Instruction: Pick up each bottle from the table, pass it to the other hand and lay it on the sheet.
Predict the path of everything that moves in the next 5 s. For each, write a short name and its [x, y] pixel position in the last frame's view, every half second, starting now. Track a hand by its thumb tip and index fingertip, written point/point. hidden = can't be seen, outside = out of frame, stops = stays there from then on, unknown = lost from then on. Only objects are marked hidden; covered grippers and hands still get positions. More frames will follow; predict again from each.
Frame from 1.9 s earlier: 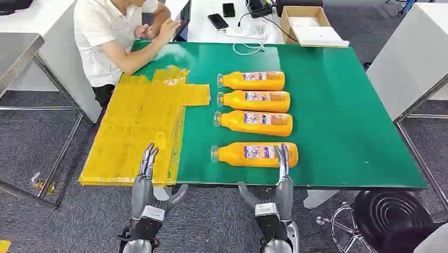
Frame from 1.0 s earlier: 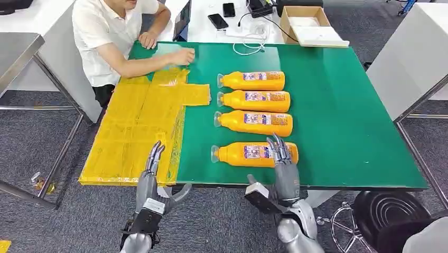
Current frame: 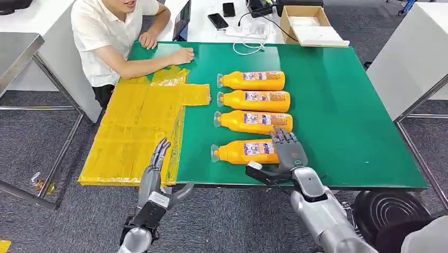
orange detergent bottle: [256, 152] [255, 148] [258, 146] [236, 150] [214, 153] [193, 157] [176, 159] [160, 160] [143, 153] [137, 149] [150, 148]
left robot hand: [192, 185]/[169, 143] [192, 182]/[170, 140] [192, 181]/[170, 139] [194, 182]/[174, 142] [196, 183]/[177, 145] [198, 185]/[181, 148] [192, 179]/[179, 145] [183, 173]/[172, 142] [166, 164]/[148, 142] [160, 156]/[139, 140] [169, 152]/[154, 134]
right robot hand: [258, 168]/[271, 132] [256, 165]/[267, 134] [259, 161]/[269, 135] [242, 168]/[249, 139] [225, 174]/[229, 142] [209, 181]/[209, 146] [192, 188]/[190, 148] [181, 197]/[177, 152] [190, 212]/[188, 163] [196, 218]/[198, 167] [198, 211]/[207, 161]

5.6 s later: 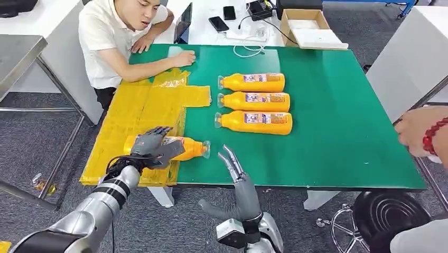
orange detergent bottle: [165, 147] [166, 150] [166, 150] [164, 150] [163, 127] [163, 98] [163, 69] stops
orange detergent bottle: [255, 122] [255, 122] [256, 126] [260, 145] [261, 149] [261, 149] [260, 149] [259, 148] [257, 147] [255, 147] [250, 146]
black and white disc: [427, 138] hidden hidden hidden hidden hidden hidden hidden hidden [445, 76] hidden
left robot hand: [179, 147]/[172, 128] [174, 159]/[170, 124] [164, 147]/[138, 114] [125, 122]/[71, 95] [122, 119]/[65, 90] [129, 121]/[74, 89] [137, 124]/[83, 88] [140, 123]/[88, 88] [143, 123]/[93, 87] [146, 122]/[97, 87] [152, 133]/[112, 98]
right robot hand: [200, 202]/[219, 154] [203, 200]/[222, 153] [213, 198]/[230, 153] [248, 177]/[256, 137] [262, 169]/[269, 133] [269, 165]/[279, 131] [277, 161]/[288, 129] [275, 161]/[284, 132] [272, 161]/[279, 134] [270, 161]/[274, 137] [268, 162]/[271, 138]
human hand (seated man's right) on the left: [189, 52]/[195, 54] [187, 51]/[192, 52] [213, 107]/[221, 115] [211, 140]/[227, 140] [202, 129]/[217, 129] [192, 107]/[203, 110] [183, 85]/[188, 90] stops
bystander's hand with red bracelet: [405, 117]/[395, 127] outside outside outside outside outside outside outside outside [447, 77]/[436, 68] outside

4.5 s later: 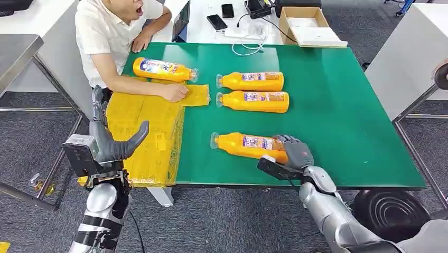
orange detergent bottle: [255, 147] [250, 146] [245, 139] [220, 136] [164, 154] [143, 158] [137, 159] [139, 160] [124, 148] [140, 149] [150, 149]
black and white disc: [445, 76] hidden hidden hidden hidden hidden hidden hidden hidden [425, 162] [432, 168]
left robot hand: [146, 122]/[97, 87] [152, 133]/[112, 98] [159, 151]/[128, 115] [169, 170]/[145, 131] [178, 173]/[160, 129] [171, 169]/[156, 126] [166, 168]/[151, 135] [169, 170]/[152, 138] [146, 156]/[115, 137] [147, 160]/[144, 135] [155, 159]/[159, 133]
right robot hand: [270, 161]/[274, 137] [268, 162]/[271, 138] [262, 160]/[268, 134] [237, 162]/[247, 131] [194, 176]/[199, 141] [174, 182]/[177, 144] [169, 183]/[171, 146] [167, 203]/[169, 152] [182, 221]/[187, 161] [186, 224]/[180, 164] [184, 224]/[176, 163]
bystander's hand with red bracelet: [447, 77]/[436, 68] outside outside outside outside outside outside outside [435, 129]/[420, 142] [399, 135]/[388, 146] [396, 145]/[387, 157]

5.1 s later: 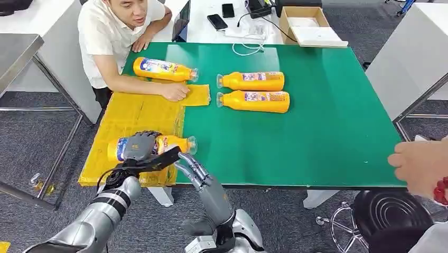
orange detergent bottle: [150, 148] [154, 148] [155, 148] [154, 148] [154, 147] [154, 147] [154, 147] [156, 133] [160, 95] [160, 87] [160, 87]
orange detergent bottle: [255, 101] [255, 102] [255, 103] [255, 102] [256, 110] [258, 126] [262, 137] [265, 144] [265, 144] [264, 143] [259, 142]
black and white disc: [434, 169] hidden hidden hidden hidden hidden hidden [435, 65] [418, 80] [412, 85] [427, 74]
left robot hand: [157, 158]/[160, 133] [169, 162]/[172, 129] [178, 166]/[179, 127] [179, 162]/[169, 123] [157, 151]/[123, 119] [129, 146]/[76, 120] [133, 147]/[79, 115] [138, 147]/[85, 112] [144, 147]/[96, 113] [149, 146]/[106, 109] [150, 145]/[106, 108]
right robot hand: [183, 224]/[175, 163] [188, 214]/[182, 158] [192, 208]/[187, 155] [193, 210]/[189, 157] [206, 204]/[209, 154] [236, 186]/[247, 146] [262, 172]/[273, 134] [278, 162]/[290, 127] [278, 158]/[292, 128] [278, 157]/[289, 132] [274, 160]/[284, 137]
human hand (seated man's right) on the left: [183, 86]/[190, 90] [185, 87]/[191, 91] [195, 87]/[200, 92] [214, 88]/[220, 96] [219, 105]/[227, 109] [209, 126]/[219, 128] [196, 129]/[197, 143] [189, 120]/[184, 138] [188, 92]/[183, 103] [167, 112]/[170, 117] [173, 111]/[174, 117]
bystander's hand with red bracelet: [397, 147]/[389, 160] outside outside outside outside outside outside [433, 71]/[423, 58] [412, 85]/[406, 70] [407, 87]/[399, 77] [424, 72]/[409, 73]

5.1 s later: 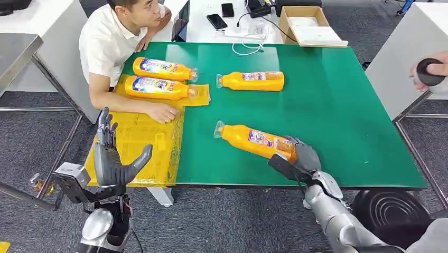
orange detergent bottle: [258, 142] [244, 133] [225, 126] [183, 142] [147, 157] [143, 154] [138, 151] [138, 149] [146, 149] [154, 148] [160, 149]
black and white disc: [430, 72] hidden hidden hidden hidden hidden hidden hidden hidden hidden [419, 147]
left robot hand: [150, 145]/[106, 108] [160, 160]/[129, 120] [166, 170]/[140, 127] [170, 170]/[147, 123] [173, 167]/[152, 121] [168, 163]/[148, 126] [164, 159]/[144, 132] [161, 157]/[146, 135] [162, 157]/[154, 134] [162, 158]/[163, 134] [166, 158]/[170, 131]
right robot hand: [274, 161]/[283, 138] [256, 161]/[268, 135] [236, 161]/[250, 131] [205, 173]/[214, 139] [180, 188]/[183, 149] [178, 196]/[179, 153] [176, 205]/[175, 156] [177, 211]/[172, 160] [181, 213]/[169, 162] [185, 216]/[166, 164] [186, 217]/[162, 166]
human hand (seated man's right) on the left: [174, 110]/[175, 117] [177, 109]/[175, 115] [177, 108]/[175, 114] [176, 108]/[175, 114] [176, 108]/[175, 114] [177, 108]/[175, 114] [177, 109]/[175, 114] [176, 108]/[174, 114] [173, 107]/[171, 113] [170, 105]/[168, 111] [169, 104]/[167, 110]
bystander's hand with red bracelet: [428, 69]/[412, 72] outside outside outside outside outside outside outside outside outside [382, 124]/[373, 136]

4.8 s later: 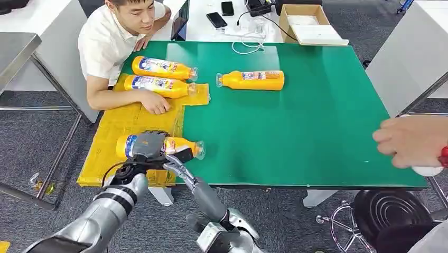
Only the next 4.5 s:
orange detergent bottle: [159, 148] [160, 149] [162, 150] [162, 150] [162, 150] [159, 141] [156, 130] [156, 113] [161, 103] [160, 104]
orange detergent bottle: [253, 81] [253, 81] [253, 81] [253, 81] [254, 117] [255, 133] [255, 141] [255, 145] stops
black and white disc: [419, 147] hidden hidden hidden hidden hidden hidden [446, 73] [433, 80] [421, 99]
left robot hand: [162, 158]/[168, 133] [170, 159]/[172, 128] [178, 161]/[177, 123] [161, 142]/[138, 110] [127, 135]/[85, 111] [129, 140]/[84, 113] [141, 148]/[95, 113] [152, 153]/[109, 113] [162, 159]/[125, 117] [165, 157]/[132, 117]
right robot hand: [188, 217]/[165, 166] [184, 218]/[159, 166] [181, 218]/[154, 166] [185, 224]/[163, 170] [199, 214]/[196, 153] [223, 197]/[225, 144] [250, 179]/[252, 137] [269, 166]/[272, 131] [267, 162]/[280, 129] [264, 160]/[275, 128]
human hand (seated man's right) on the left: [169, 104]/[167, 110] [169, 103]/[167, 109] [170, 102]/[168, 109] [213, 80]/[223, 80] [218, 119]/[234, 111] [205, 127]/[213, 126] [191, 123]/[187, 132] [183, 106]/[176, 122] [172, 114]/[176, 125] [160, 133]/[164, 137]
bystander's hand with red bracelet: [382, 124]/[373, 136] outside outside outside outside outside outside [447, 78]/[437, 65] [432, 84]/[419, 72] [419, 103]/[408, 90]

